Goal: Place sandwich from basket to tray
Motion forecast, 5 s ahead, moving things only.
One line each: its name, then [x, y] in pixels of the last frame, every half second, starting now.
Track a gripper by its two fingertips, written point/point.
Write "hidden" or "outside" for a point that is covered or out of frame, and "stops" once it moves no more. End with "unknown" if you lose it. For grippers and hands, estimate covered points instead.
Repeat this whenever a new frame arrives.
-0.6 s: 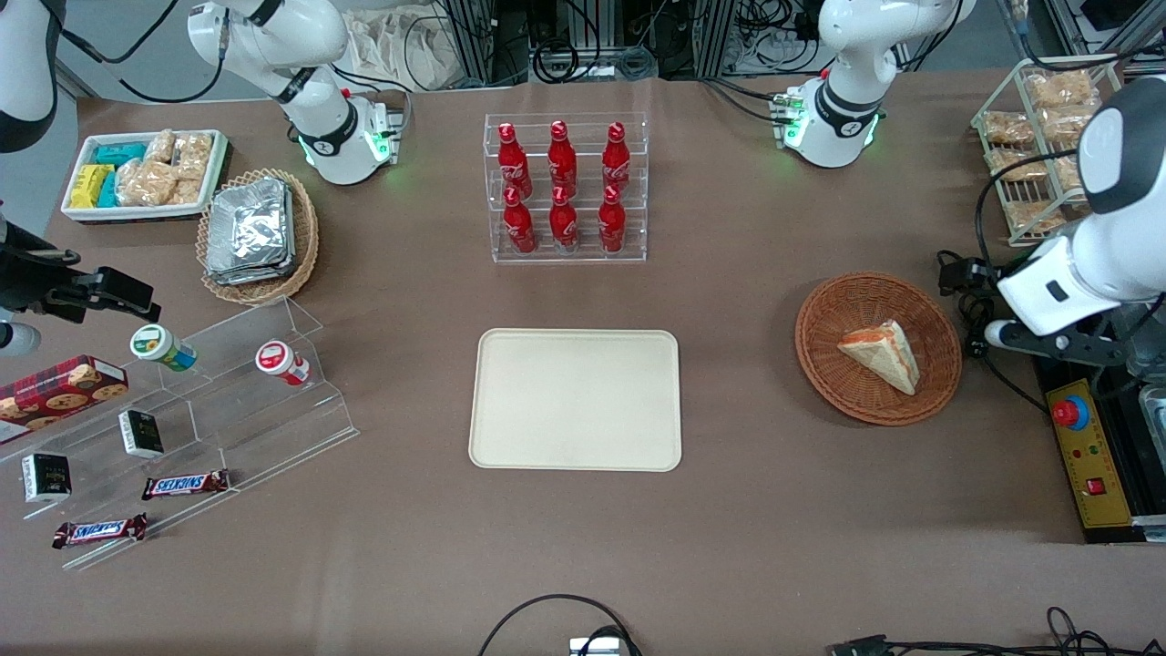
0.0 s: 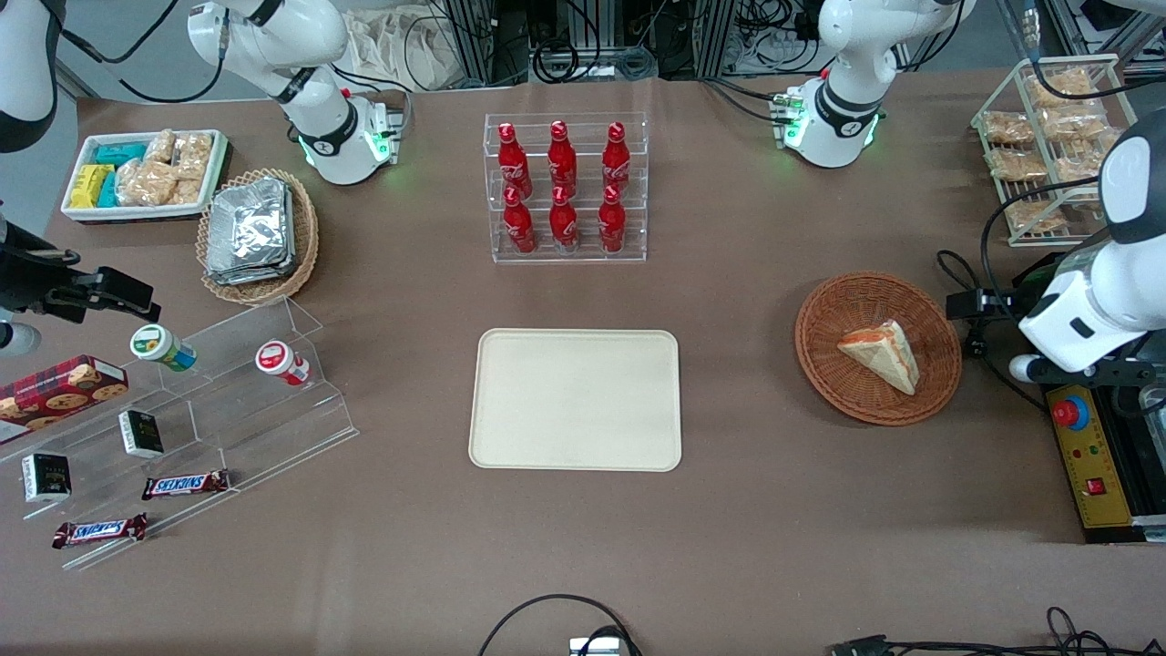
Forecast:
wrapped triangular sandwich: [882, 354] [882, 354] [882, 354] [882, 354] [882, 354] [877, 354] [825, 355] [772, 357] [722, 359] hidden hidden
right gripper: [1008, 326]/[1008, 359] [970, 331]/[968, 357] [933, 335]/[929, 355] [903, 340]/[897, 354] [892, 342]/[883, 358] [877, 345]/[867, 361] [823, 353]/[823, 359] [769, 361]/[778, 358] [717, 369]/[735, 358] [693, 380]/[712, 373] [669, 391]/[690, 388]

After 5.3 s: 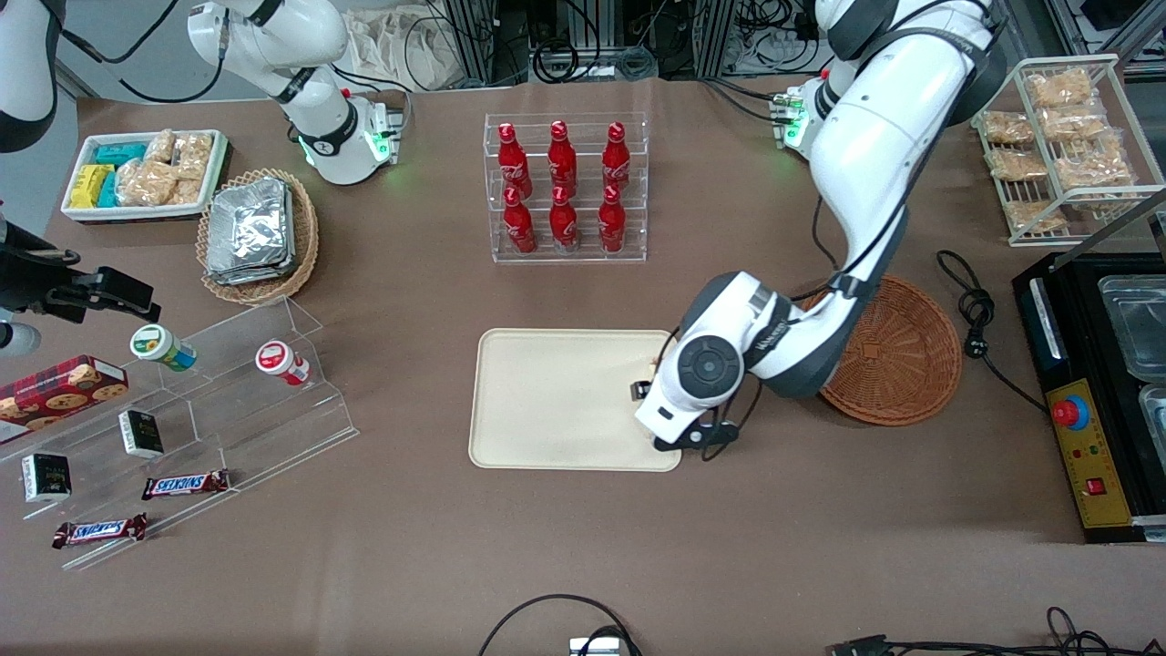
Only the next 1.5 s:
right gripper: [652, 399]/[674, 399] [730, 386]/[762, 386] [799, 364]/[832, 364] [869, 341]/[902, 341]

